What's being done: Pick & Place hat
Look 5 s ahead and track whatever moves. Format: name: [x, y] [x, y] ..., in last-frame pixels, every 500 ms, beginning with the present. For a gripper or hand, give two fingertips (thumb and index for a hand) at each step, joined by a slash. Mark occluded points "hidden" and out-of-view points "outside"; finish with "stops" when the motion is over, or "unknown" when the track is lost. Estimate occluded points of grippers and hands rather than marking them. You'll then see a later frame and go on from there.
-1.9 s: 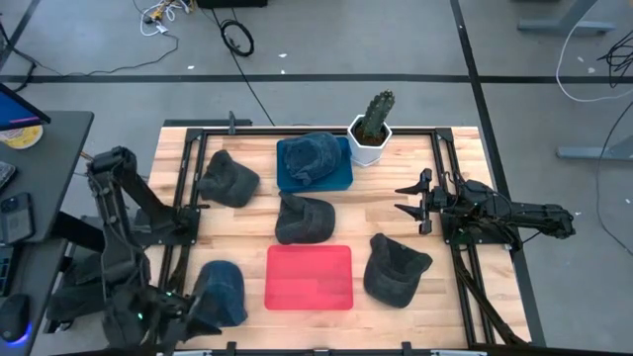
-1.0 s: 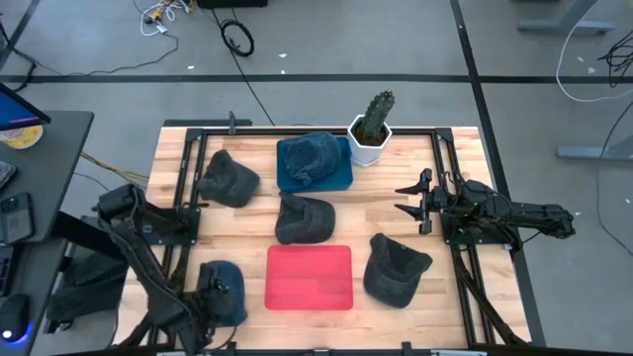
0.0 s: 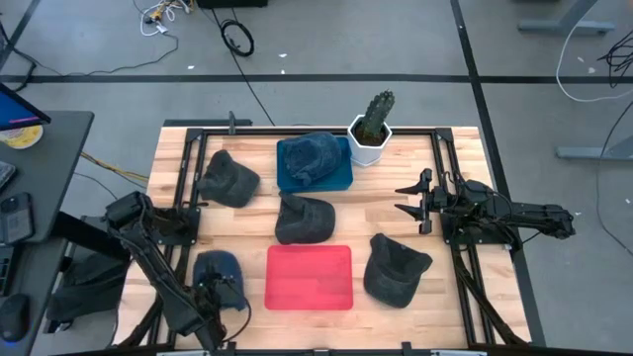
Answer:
blue cap: [219, 281] [242, 245] [266, 209] [281, 190] [295, 174] [308, 159] stops
human hand: outside outside outside outside outside [251, 351]/[265, 349] [262, 345]/[276, 342] [273, 339]/[287, 335] [276, 339]/[290, 334] [267, 347]/[280, 345] [268, 354]/[280, 352]
robot's left gripper: [219, 277]/[219, 278] [252, 241]/[252, 241] [274, 204]/[273, 204] [307, 200]/[307, 200] [308, 168]/[308, 168] [311, 155]/[310, 155] [319, 157]/[319, 157] [320, 166]/[320, 167] [320, 168]/[319, 168] [322, 167]/[318, 170] [323, 153]/[317, 163]

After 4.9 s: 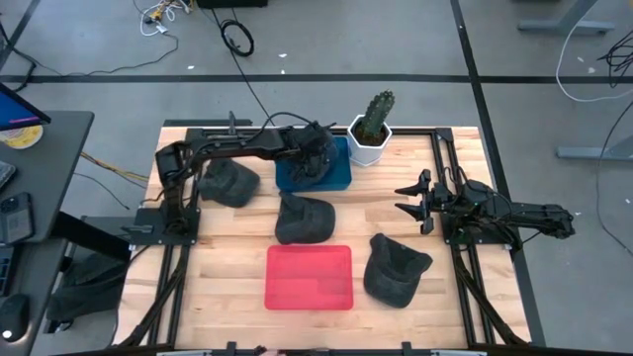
black cap: [228, 181] [228, 181] [228, 181] [228, 181] [228, 181] [228, 181] [229, 181] [230, 182] [237, 177] [255, 173] [274, 186]
human hand: [259, 354]/[272, 353] [301, 354]/[311, 349] [343, 353]/[349, 346] [351, 350]/[356, 341] [350, 346]/[355, 336] stops
robot's left gripper: [325, 158]/[319, 166] [293, 152]/[292, 163] [272, 158]/[274, 168] [257, 160]/[261, 170] [238, 165]/[244, 173] [226, 169]/[234, 175] [230, 178]/[237, 183] [235, 183]/[237, 184] [239, 181]/[239, 181] [259, 173]/[259, 173] [269, 190]/[269, 190]

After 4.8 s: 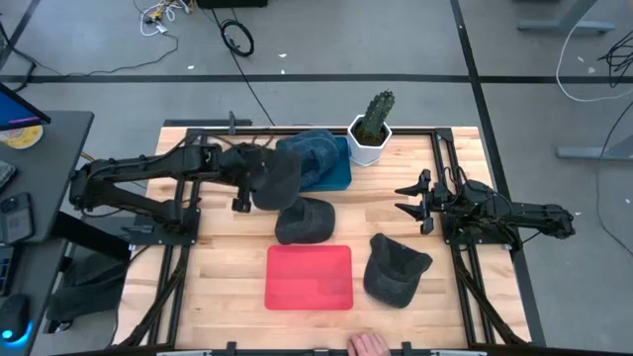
black cap: [269, 178] [281, 198] [289, 221] [298, 244] [303, 266] [298, 275] [294, 283] stops
robot's left gripper: [268, 181]/[268, 181] [275, 202]/[275, 202] [289, 221]/[289, 221] [290, 249]/[290, 249] [292, 271]/[292, 271] [291, 276]/[291, 276] [287, 284]/[286, 284] [289, 281]/[286, 282] [295, 261]/[289, 267] [304, 220]/[307, 233] [308, 198]/[317, 205]

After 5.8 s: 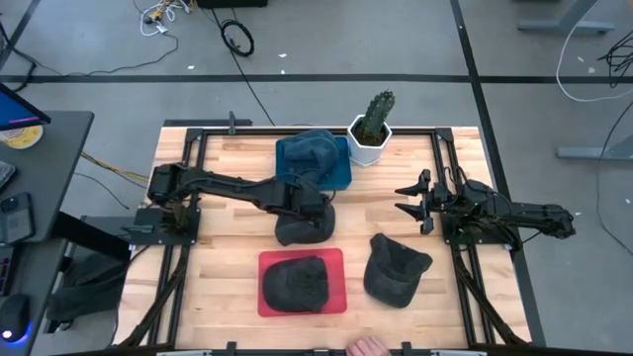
black cap: [304, 220] [304, 220] [304, 220] [307, 220] [310, 221] [314, 233] [311, 252] [312, 262] [313, 270] [315, 277] [319, 281]
robot's left gripper: [305, 211]/[316, 216] [302, 216]/[312, 221] [305, 219]/[314, 224] [313, 226]/[313, 226] [312, 221]/[312, 221] [318, 237]/[318, 237] [314, 255]/[314, 255] [312, 273]/[312, 273] [312, 278]/[312, 278] [316, 289]/[316, 289] [321, 293]/[323, 294]

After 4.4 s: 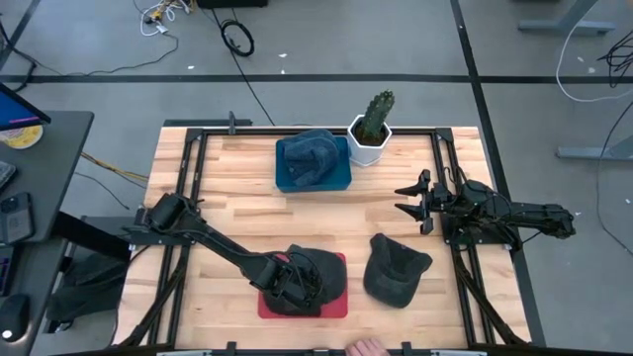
black cap: [296, 288] [298, 290] [299, 293] [299, 292] [299, 292] [299, 292] [300, 297] [298, 313] [296, 302] [297, 290] [298, 288]
black cap: [315, 276] [318, 280] [319, 286] [319, 285] [318, 285] [318, 286] [318, 292] [318, 309] [316, 299] [316, 289] [316, 287]
red tray: [303, 285] [307, 287] [307, 291] [307, 291] [307, 291] [307, 291] [308, 296] [307, 311] [304, 299] [305, 289] [306, 287]
robot's left gripper: [316, 289]/[317, 289] [320, 292]/[321, 292] [316, 298]/[323, 305] [304, 275]/[307, 288] [300, 259]/[298, 271] [300, 256]/[296, 268] [300, 269]/[298, 273] [297, 284]/[297, 285] [294, 275]/[294, 276] [299, 256]/[299, 259] [304, 248]/[303, 261]

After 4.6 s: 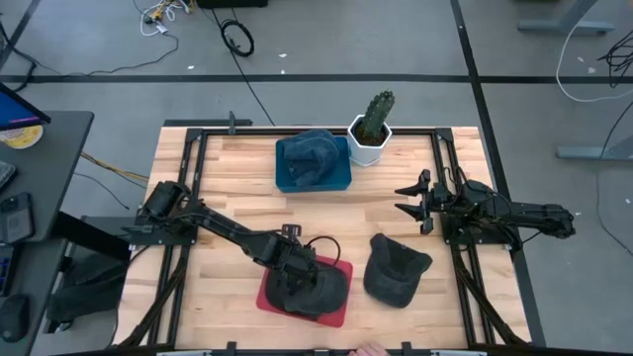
robot's left gripper: [300, 256]/[299, 259] [310, 248]/[309, 262] [333, 244]/[330, 258] [343, 233]/[339, 247] [314, 232]/[311, 247] [287, 215]/[287, 230] [267, 199]/[268, 213] [255, 193]/[255, 207] [248, 198]/[247, 212] [240, 197]/[239, 211] [241, 196]/[241, 209]

